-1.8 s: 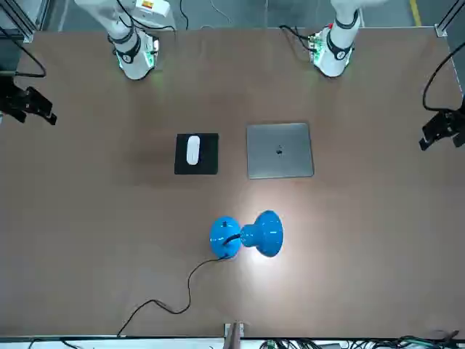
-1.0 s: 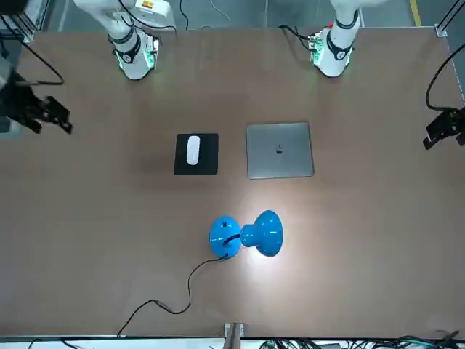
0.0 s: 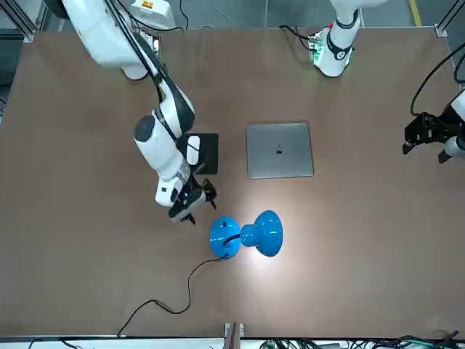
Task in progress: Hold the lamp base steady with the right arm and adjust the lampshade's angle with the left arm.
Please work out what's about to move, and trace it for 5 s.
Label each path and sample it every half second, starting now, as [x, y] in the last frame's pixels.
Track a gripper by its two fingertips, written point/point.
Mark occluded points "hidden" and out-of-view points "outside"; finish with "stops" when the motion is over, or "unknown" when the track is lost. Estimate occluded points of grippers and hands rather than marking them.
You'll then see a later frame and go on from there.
left gripper: [216, 209]/[195, 224] [234, 230]/[215, 247] [232, 232]/[219, 248] [231, 235]/[221, 249] stops
right gripper: [404, 153]/[440, 163] [397, 168]/[434, 188] [355, 171]/[385, 199] [317, 176]/[343, 209] [287, 186]/[306, 224] [272, 195]/[286, 236] [264, 203]/[276, 243] [255, 214]/[265, 255] [248, 217]/[257, 257] [242, 218]/[250, 257] [242, 218]/[248, 257]

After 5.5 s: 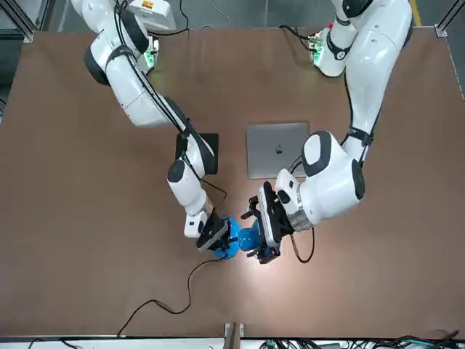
blue desk lamp: [245, 236] [245, 236] [245, 236] [245, 236] [245, 235] [245, 235] [246, 234] [248, 233] [247, 232] [246, 229] [244, 225]
right gripper: [241, 217]/[247, 256] [241, 219]/[246, 255] [240, 221]/[246, 254] [243, 224]/[247, 253] [243, 225]/[247, 252] [244, 225]/[248, 252] [245, 226]/[251, 252] [247, 227]/[255, 251] [246, 228]/[256, 250] [244, 225]/[256, 246] [242, 219]/[255, 238]

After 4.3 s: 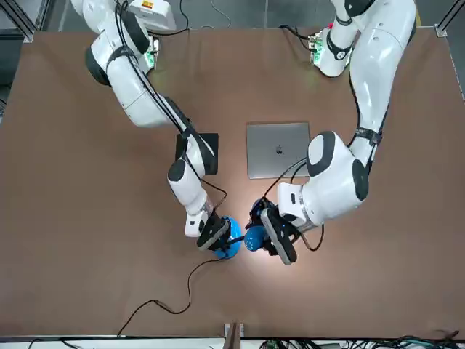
blue desk lamp: [247, 231] [245, 226] [243, 222] [242, 218] stops
right gripper: [245, 228]/[256, 249] [243, 221]/[256, 241] [240, 215]/[255, 233] [239, 207]/[255, 225] [239, 205]/[256, 222] [239, 200]/[257, 218] [240, 191]/[261, 215] [259, 176]/[281, 205] [331, 146]/[358, 171] [404, 127]/[433, 143] [423, 127]/[454, 138]

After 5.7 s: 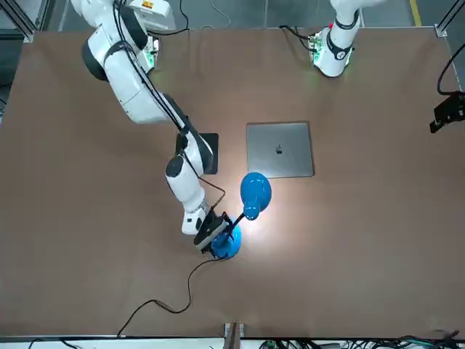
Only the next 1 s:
left gripper: [234, 240]/[215, 257] [212, 223]/[192, 238] [168, 188]/[144, 198]
right gripper: [432, 132]/[464, 138] [425, 140]/[458, 139] [428, 141]/[462, 141]

